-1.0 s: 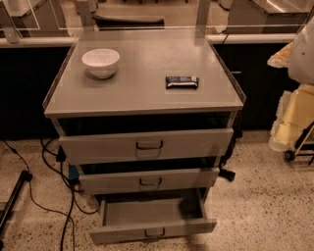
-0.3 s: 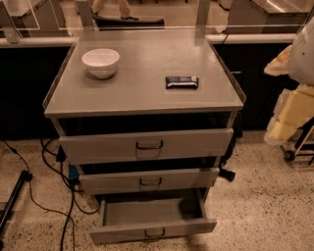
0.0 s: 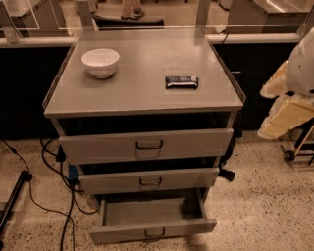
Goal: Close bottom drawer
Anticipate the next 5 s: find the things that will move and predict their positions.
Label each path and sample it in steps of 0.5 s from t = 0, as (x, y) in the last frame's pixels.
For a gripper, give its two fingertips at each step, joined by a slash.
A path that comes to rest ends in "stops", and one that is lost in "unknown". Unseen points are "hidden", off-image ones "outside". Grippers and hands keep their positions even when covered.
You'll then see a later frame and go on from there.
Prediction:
robot gripper with yellow padded fingers: (261, 94)/(261, 135) (250, 135)/(249, 152) (238, 166)/(238, 175) (230, 191)/(230, 198) (231, 210)/(230, 216) (225, 230)/(226, 238) (221, 239)/(223, 247) (218, 244)/(220, 249) (215, 241)/(216, 249) (215, 242)/(216, 249) (213, 240)/(214, 249)

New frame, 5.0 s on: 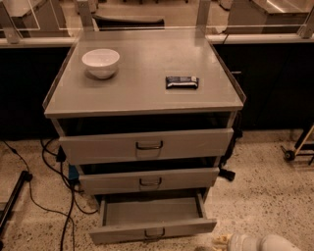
gray drawer with black handle: (153, 217) (153, 217) (153, 217) (153, 217) (153, 217) (152, 215) (152, 212) (152, 207) (152, 203) (151, 200) (151, 198)
robot gripper with yellow padded fingers: (213, 240)/(214, 249) (207, 235)/(208, 242) (200, 231)/(201, 237) (196, 227)/(196, 233) (194, 226)/(195, 231) (192, 224)/(193, 229) (188, 221)/(189, 225) (184, 215)/(184, 220) (182, 210)/(182, 215) (181, 209)/(182, 213) (181, 207)/(182, 211)

